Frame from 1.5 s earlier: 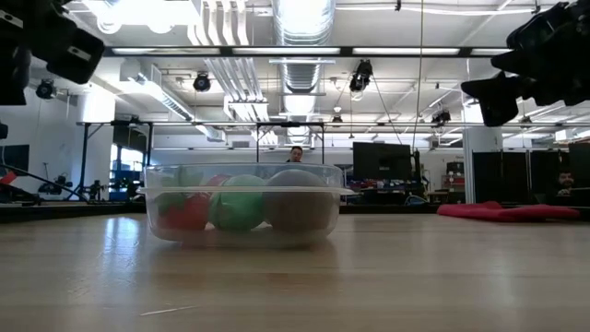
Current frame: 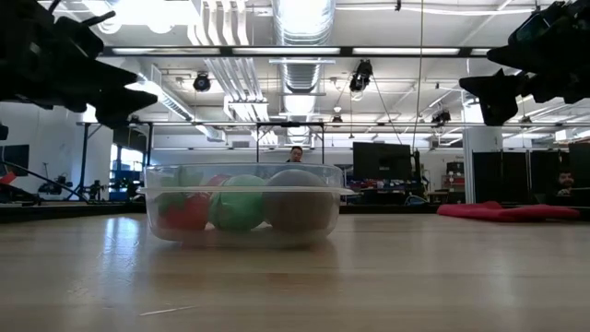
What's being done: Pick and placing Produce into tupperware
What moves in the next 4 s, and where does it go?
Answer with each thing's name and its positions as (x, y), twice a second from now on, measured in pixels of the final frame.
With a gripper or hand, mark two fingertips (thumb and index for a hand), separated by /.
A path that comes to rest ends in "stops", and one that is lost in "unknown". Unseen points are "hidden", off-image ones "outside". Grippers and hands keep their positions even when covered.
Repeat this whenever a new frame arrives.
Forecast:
left robot hand: (112, 126)/(158, 99) (116, 121)/(157, 92) (118, 115)/(155, 84) stops
robot's left gripper: (154, 94)/(133, 76) (158, 90)/(144, 77) (153, 81)/(133, 66) stops

